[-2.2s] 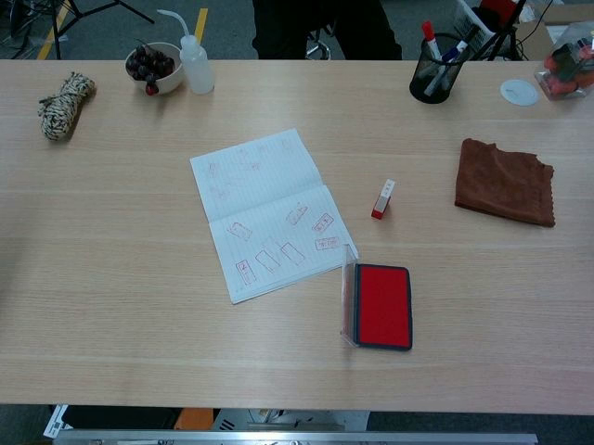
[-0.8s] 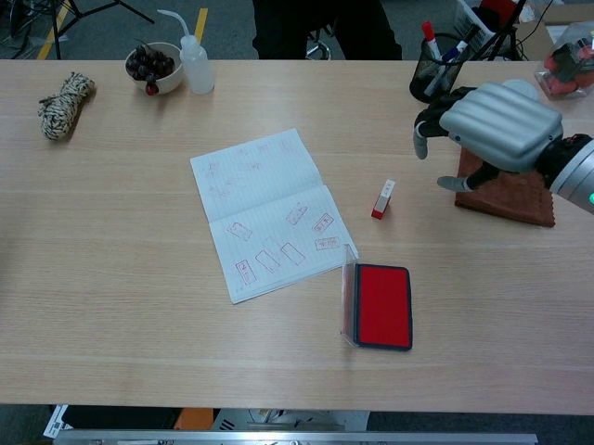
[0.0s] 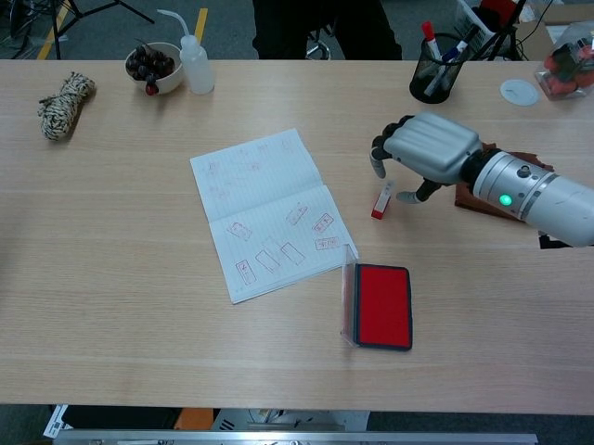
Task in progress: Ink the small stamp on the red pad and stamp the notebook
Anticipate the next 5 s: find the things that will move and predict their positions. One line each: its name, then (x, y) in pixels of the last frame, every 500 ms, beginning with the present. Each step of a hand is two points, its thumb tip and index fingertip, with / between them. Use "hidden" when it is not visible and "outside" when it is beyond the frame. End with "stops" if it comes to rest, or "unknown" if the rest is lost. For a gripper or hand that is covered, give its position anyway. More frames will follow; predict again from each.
small white and red stamp: (383, 199) (383, 199) (382, 199) (379, 201) (376, 203) (394, 242) (389, 267) (387, 278) (388, 281) (390, 281) (390, 261)
silver five-fingered robot hand: (399, 197)/(381, 175) (391, 200)/(376, 183) (388, 201)/(376, 187) (386, 201)/(377, 188) (384, 200)/(377, 188) (403, 239)/(394, 229) (394, 265)/(386, 256) (393, 274)/(383, 268) (393, 278)/(384, 271) (394, 279)/(386, 272) (394, 260)/(386, 251)

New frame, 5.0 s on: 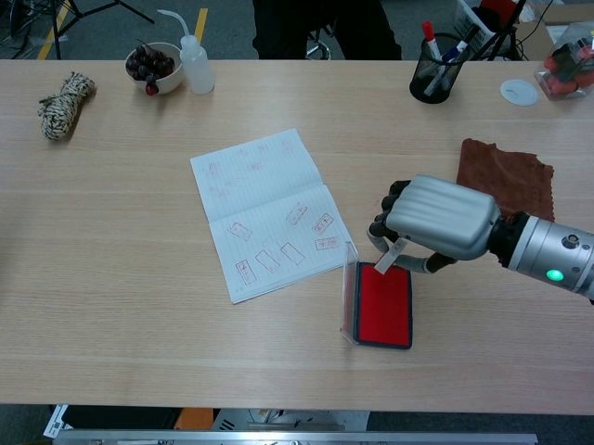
small white and red stamp: (390, 260) (359, 192) (319, 176) (308, 173) (305, 165) (301, 171) (300, 174) stops
silver five-fingered robot hand: (394, 259)/(386, 249) (368, 191)/(359, 180) (327, 174)/(317, 164) (313, 171)/(304, 161) (309, 163)/(302, 153) (305, 168)/(297, 159) (303, 171)/(295, 162) (303, 172)/(295, 162) (303, 173)/(295, 163) stops

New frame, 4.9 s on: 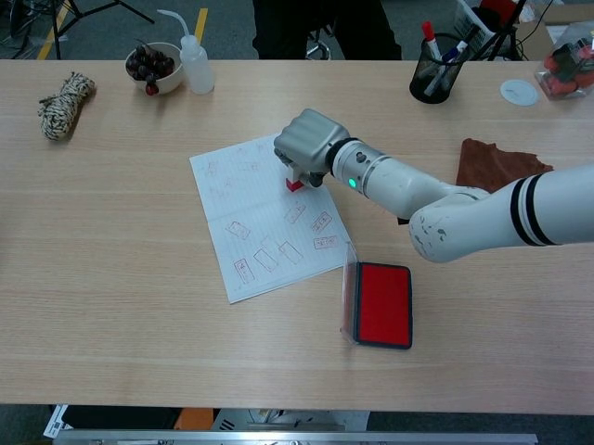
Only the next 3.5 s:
small white and red stamp: (296, 175) (304, 170) (328, 154) (378, 180) (400, 201) (407, 208) (410, 210) (411, 210)
silver five-fingered robot hand: (301, 176)/(292, 166) (309, 171)/(300, 160) (334, 156)/(324, 143) (384, 182)/(374, 170) (407, 203)/(396, 191) (412, 211)/(402, 198) (419, 209)/(403, 191) (470, 165)/(456, 148)

